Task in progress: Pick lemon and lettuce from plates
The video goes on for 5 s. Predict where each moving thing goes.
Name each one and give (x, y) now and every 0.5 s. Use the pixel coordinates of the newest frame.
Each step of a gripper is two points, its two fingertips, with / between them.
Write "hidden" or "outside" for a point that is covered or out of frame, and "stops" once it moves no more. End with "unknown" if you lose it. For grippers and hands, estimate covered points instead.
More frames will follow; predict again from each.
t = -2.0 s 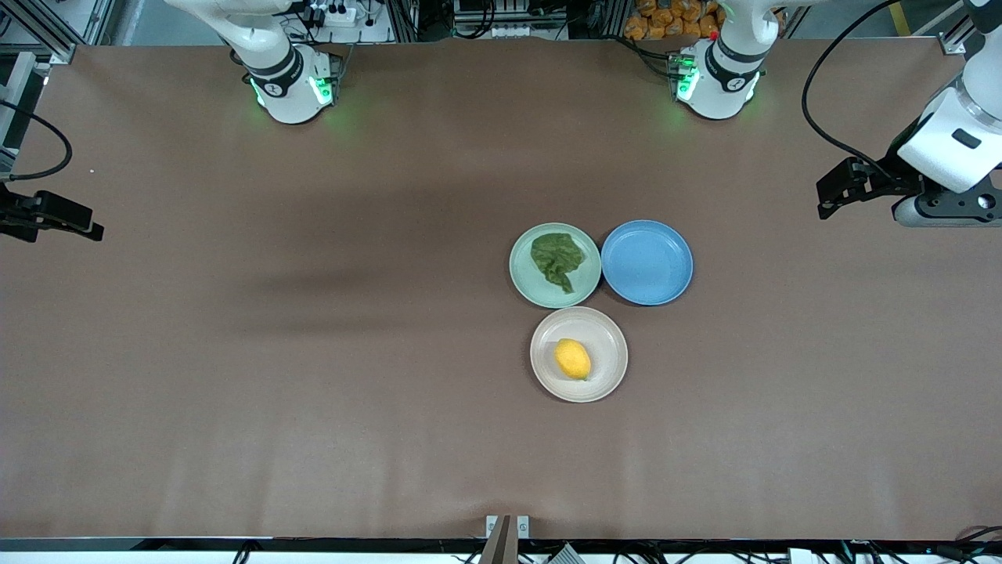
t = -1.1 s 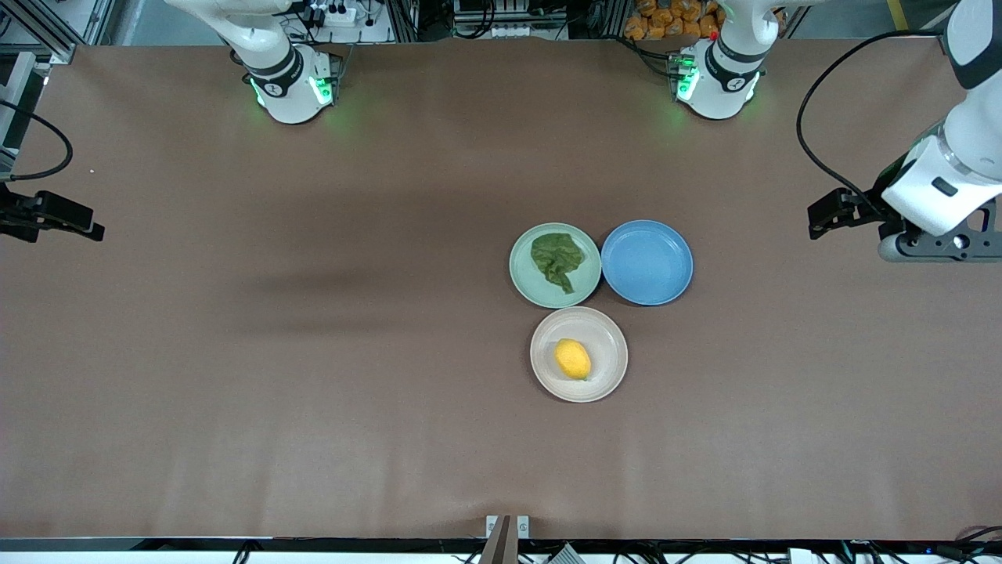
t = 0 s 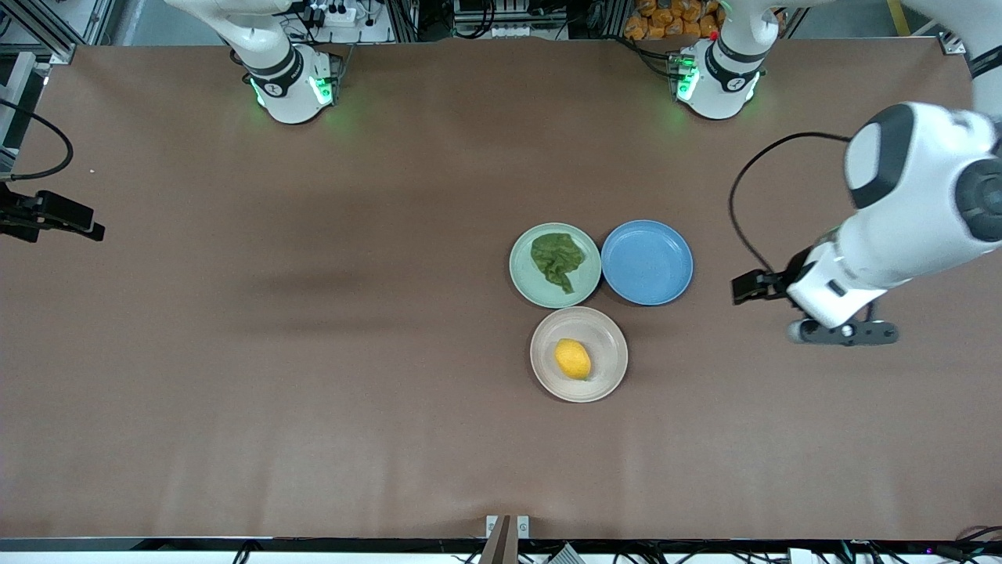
yellow lemon: (573, 359) (573, 359) (573, 359) (573, 359) (573, 359) (573, 359) (573, 359) (574, 359) (589, 359) (630, 355) (690, 336)
robot's left gripper: (736, 300)/(789, 301) (671, 326)/(721, 322) (626, 343)/(671, 335) (603, 354)/(645, 342) (575, 363)/(611, 341) (569, 364)/(600, 338) (560, 370)/(588, 343) (567, 373)/(587, 354) (571, 382)/(590, 364) (611, 377)/(633, 358) (679, 352)/(706, 337)
robot's right gripper: (39, 235)/(100, 234) (39, 235)/(100, 234) (40, 235)/(100, 234) (40, 235)/(100, 234) (40, 235)/(100, 234) (40, 235)/(100, 234) (40, 235)/(101, 234) (41, 235)/(101, 234) (41, 235)/(102, 234) (52, 236)/(112, 234) (150, 232)/(210, 230)

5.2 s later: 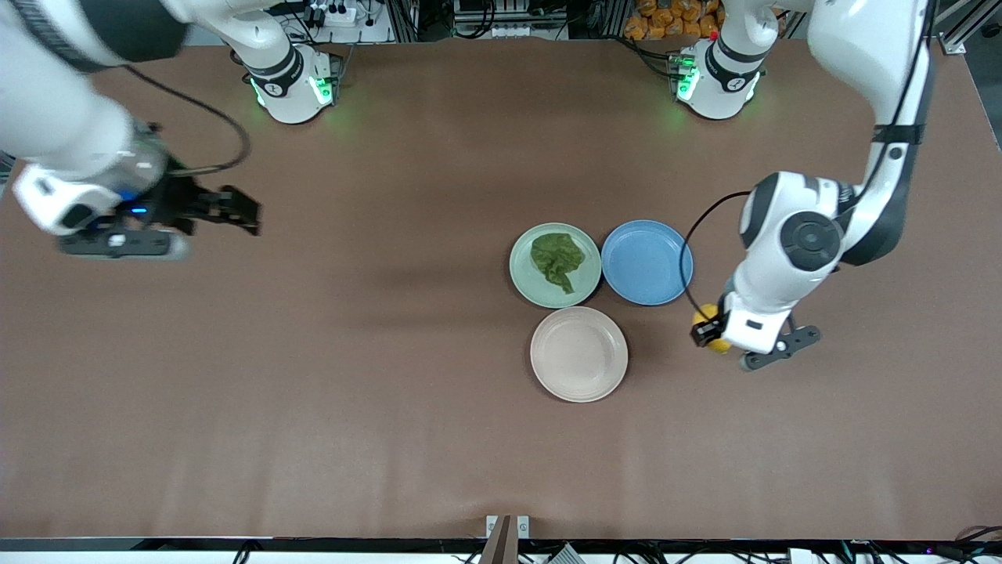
yellow lemon: (712, 327) (760, 314) (773, 315) (779, 318) stops
green lettuce leaf: (557, 258) (557, 258) (557, 258) (557, 258) (557, 258) (557, 259) (556, 261) (552, 266) (526, 273) (432, 259) (316, 255)
robot's left gripper: (702, 342)/(729, 330) (752, 326)/(782, 319) (769, 315)/(800, 312) (780, 313)/(818, 313) (768, 314)/(814, 315) (749, 307)/(794, 306) (736, 277)/(779, 274) (723, 272)/(768, 268) (738, 271)/(788, 268) (775, 243)/(833, 239) (793, 211)/(855, 208)
robot's right gripper: (193, 229)/(253, 229) (386, 245)/(438, 253) (499, 256)/(541, 270) (523, 264)/(561, 278) (528, 263)/(565, 277) (533, 263)/(563, 275) (543, 269)/(551, 273) (545, 274)/(545, 275) (520, 282)/(521, 283) (426, 267)/(427, 267) (266, 256)/(267, 256)

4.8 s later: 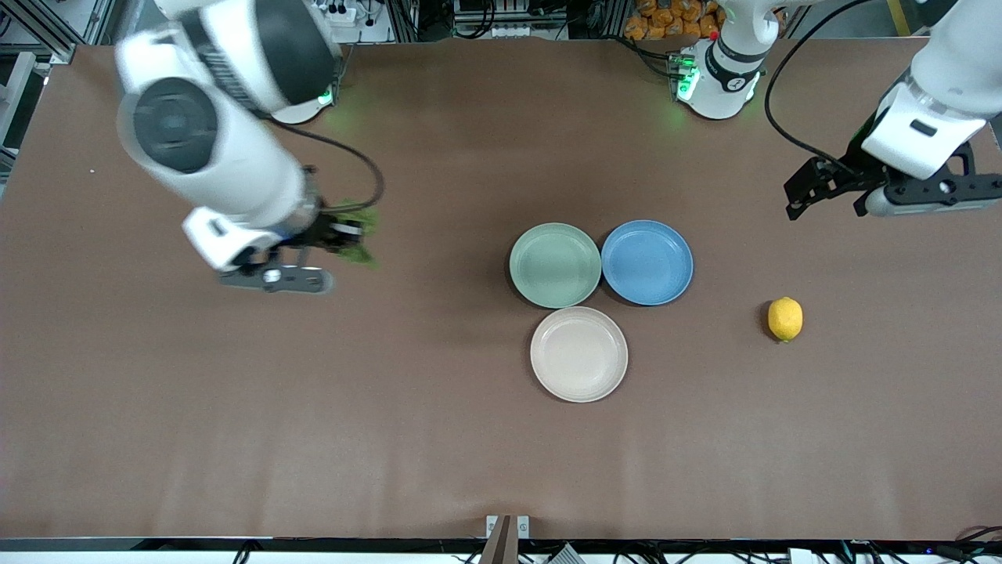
green lettuce leaf: (349, 237) (276, 277) (213, 314) (248, 322) (270, 327) stops
robot's left gripper: (791, 217)/(853, 213) (800, 205)/(865, 205) (824, 197)/(889, 197) (821, 200)/(886, 201) (818, 199)/(881, 201) (835, 202)/(904, 203) (833, 201)/(903, 202) (842, 201)/(913, 202) (838, 196)/(907, 199) (835, 189)/(904, 192) (841, 190)/(911, 191)
robot's right gripper: (336, 246)/(337, 246) (187, 286)/(188, 286) (203, 330)/(204, 330) (244, 338)/(245, 338) (231, 337)/(258, 338) (165, 352)/(214, 352) (106, 303)/(164, 302) (104, 253)/(164, 249) (84, 249)/(147, 245) (97, 211)/(161, 208) (81, 213)/(143, 213)

